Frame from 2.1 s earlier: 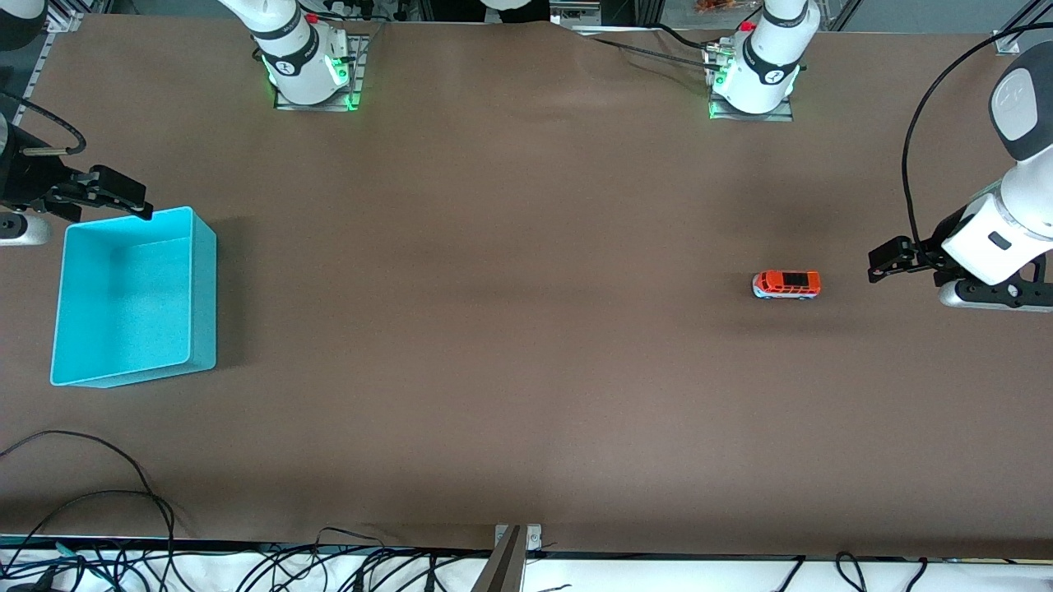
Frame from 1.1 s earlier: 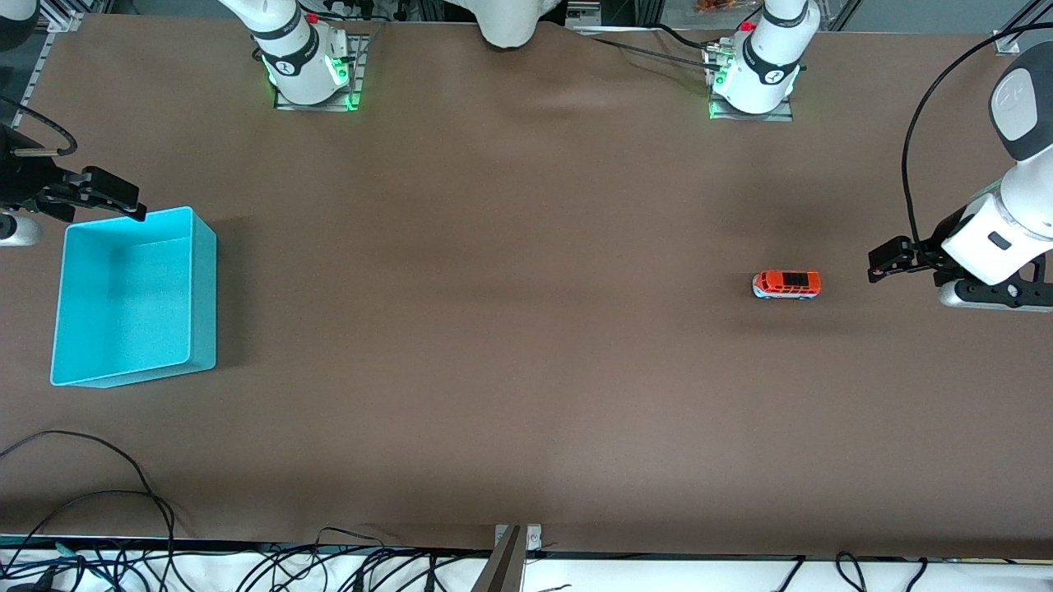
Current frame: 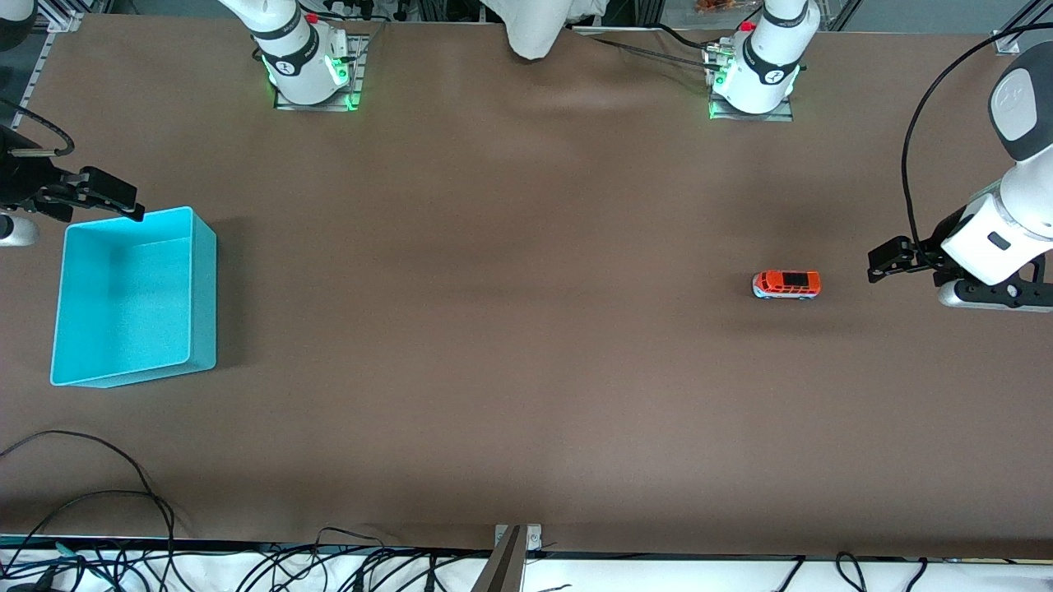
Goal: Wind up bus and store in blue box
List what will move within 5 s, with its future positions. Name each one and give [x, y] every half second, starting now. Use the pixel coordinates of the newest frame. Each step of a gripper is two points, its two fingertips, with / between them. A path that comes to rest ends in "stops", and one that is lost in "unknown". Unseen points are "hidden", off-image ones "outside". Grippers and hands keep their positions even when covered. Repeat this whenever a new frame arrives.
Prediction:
robot's left gripper: [872, 276]/[933, 280] [872, 276]/[932, 280] [871, 276]/[931, 279] [862, 281]/[915, 268] [841, 293]/[876, 258] [820, 304]/[834, 260] [801, 305]/[799, 262] [785, 307]/[779, 268] [781, 298]/[778, 276] [768, 295]/[768, 272] [767, 292]/[768, 270]

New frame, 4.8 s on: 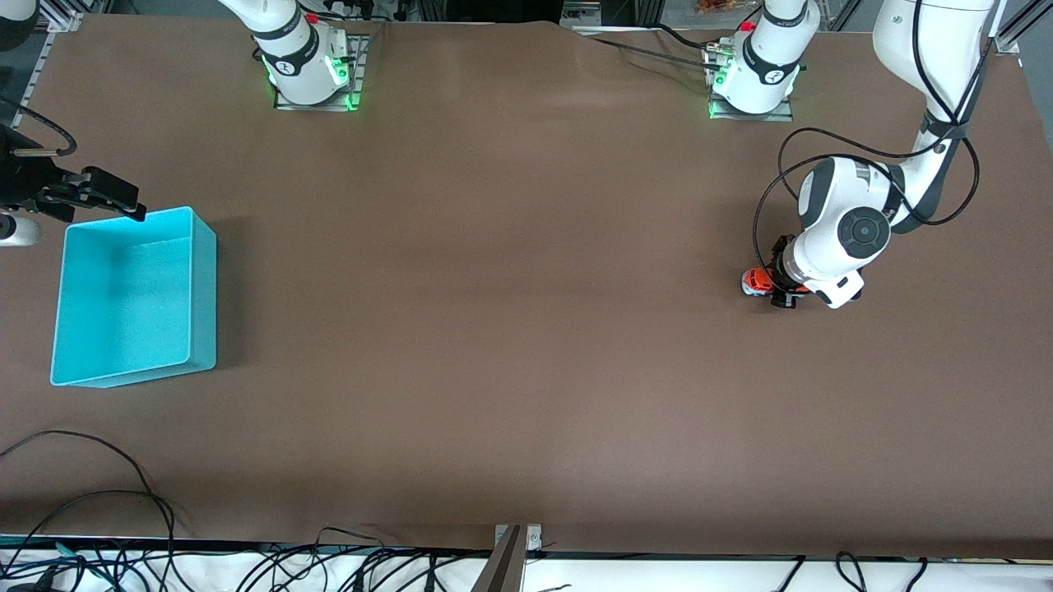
orange toy bus: [775, 281] [777, 281] [792, 282] [801, 285] [803, 286] [805, 288] [805, 288] [808, 288] [815, 287] [831, 286] [852, 285]
robot's left gripper: [768, 293]/[768, 270] [769, 292]/[769, 269] [783, 293]/[782, 271] [796, 296]/[795, 273] [795, 305]/[794, 274] [812, 306]/[813, 273] [810, 301]/[811, 275] [814, 299]/[814, 277] [821, 299]/[822, 276] [838, 298]/[840, 275] [861, 296]/[861, 273]

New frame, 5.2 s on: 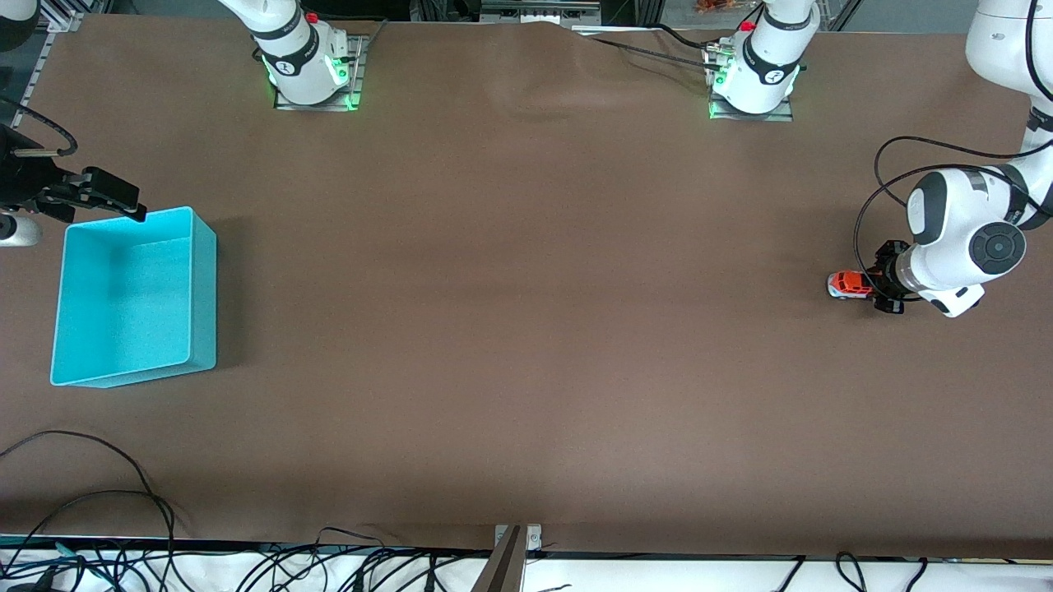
orange toy bus: [861, 285] [867, 285] [863, 287] [836, 298] [783, 299] [781, 296] [800, 296] [821, 296] [836, 296] [844, 296] [846, 296]
robot's left gripper: [869, 295]/[870, 273] [876, 295]/[876, 273] [877, 298]/[877, 275] [845, 309]/[846, 286] [786, 307]/[785, 284] [785, 305]/[786, 282] [811, 306]/[811, 283] [829, 306]/[829, 283] [841, 306]/[842, 283] [853, 306]/[853, 283] [854, 307]/[854, 282]

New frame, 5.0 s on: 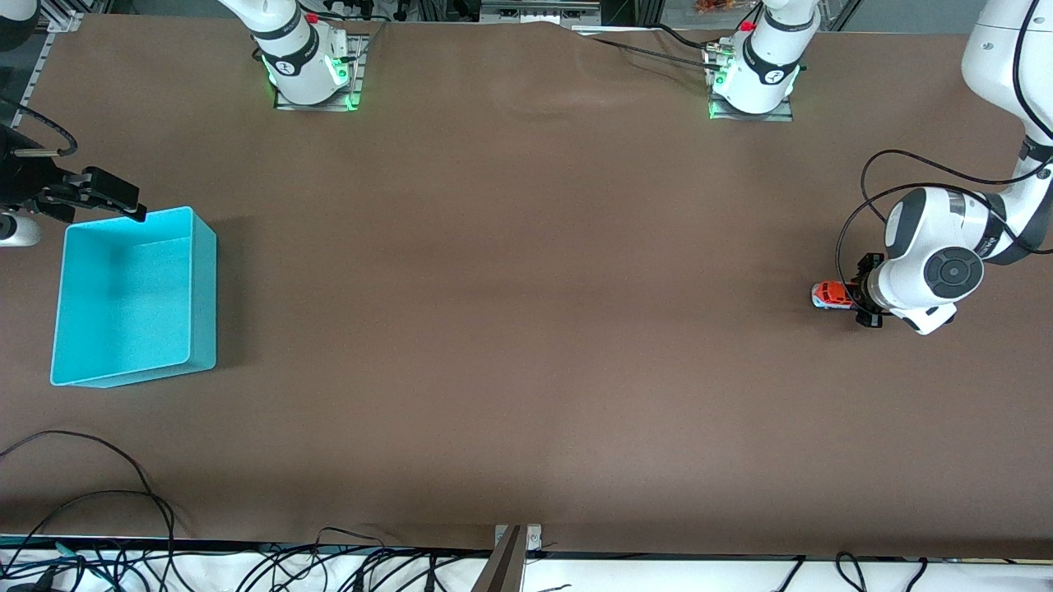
orange toy bus: [846, 296] [828, 294] [785, 291] [708, 285] [607, 278] [500, 270] [416, 264] [387, 263] stops
robot's left gripper: [854, 307]/[854, 282] [874, 330]/[873, 286] [875, 340]/[875, 294] [897, 343]/[903, 295] [915, 343]/[938, 296] [886, 319]/[935, 288] [867, 305]/[926, 291] [857, 303]/[915, 292] [853, 301]/[912, 292] [862, 297]/[922, 291] [873, 294]/[934, 287]

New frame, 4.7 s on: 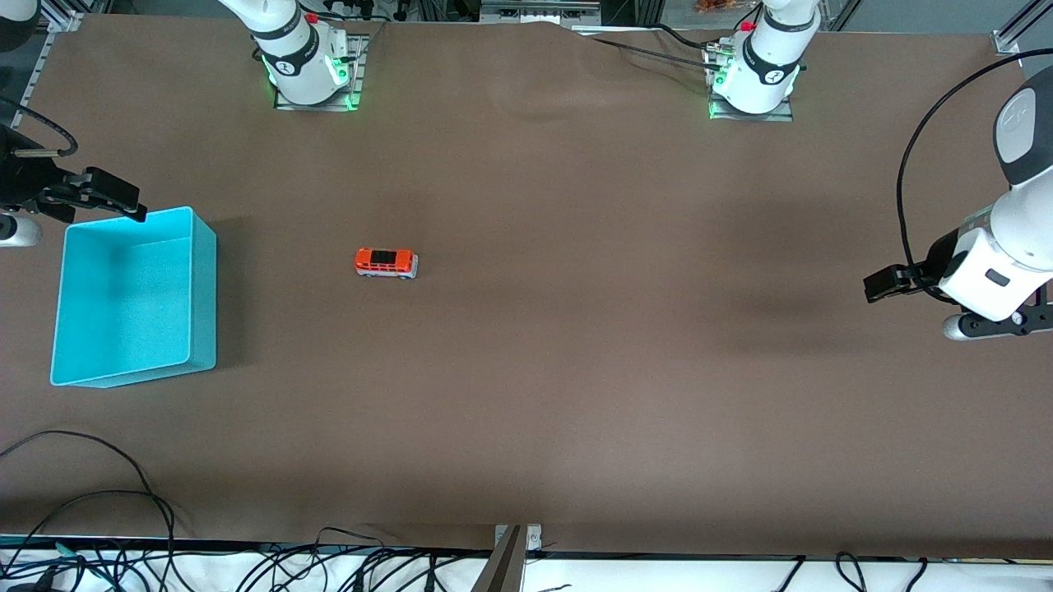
robot's left gripper: [870, 295]/[931, 287] [875, 295]/[937, 286] [896, 283]/[959, 277] [903, 248]/[970, 247] [893, 240]/[959, 241] [885, 247]/[949, 248] [876, 251]/[939, 252] stops
robot's right gripper: [75, 216]/[141, 215] [71, 216]/[138, 216] [72, 216]/[140, 215] [83, 218]/[149, 217] [154, 256]/[213, 261] [202, 276]/[249, 291] [247, 284]/[284, 310] [293, 263]/[311, 303] [332, 247]/[339, 290] [357, 237]/[357, 278] [368, 232]/[366, 272]

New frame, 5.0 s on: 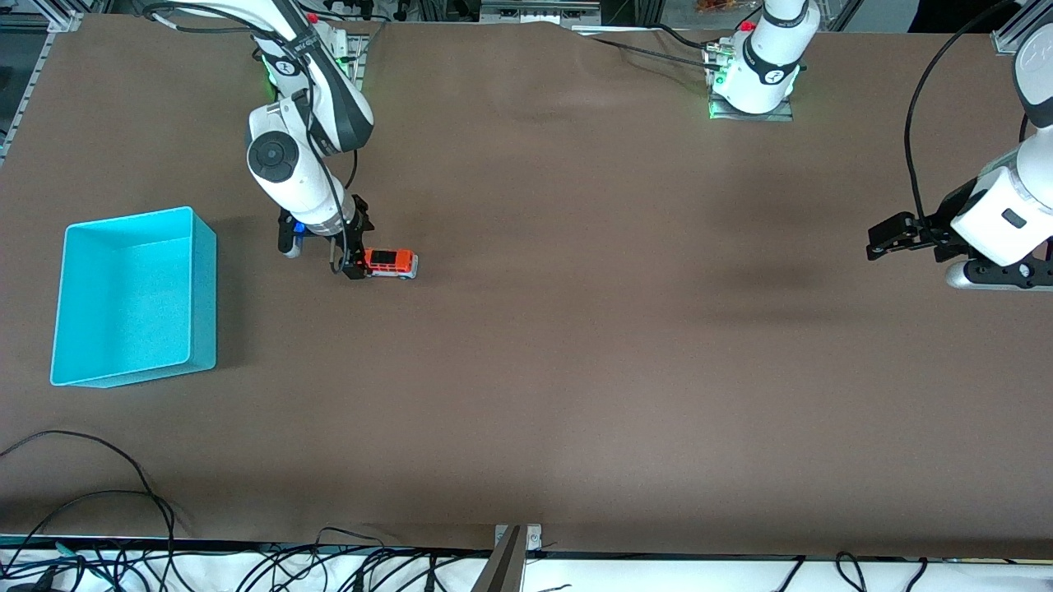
orange toy bus: [387, 263] [387, 263] [387, 263] [384, 263] [348, 261] [299, 244] [245, 229] [164, 225] [134, 249] [113, 272] [123, 283]
robot's right gripper: [368, 232]/[366, 272] [383, 235]/[382, 274] [391, 238]/[392, 274] [391, 253]/[392, 275] [356, 251]/[360, 274] [305, 233]/[317, 253] [244, 215]/[263, 232] [160, 214]/[184, 224] [101, 234]/[130, 239] [103, 262]/[132, 266] [114, 273]/[141, 276]

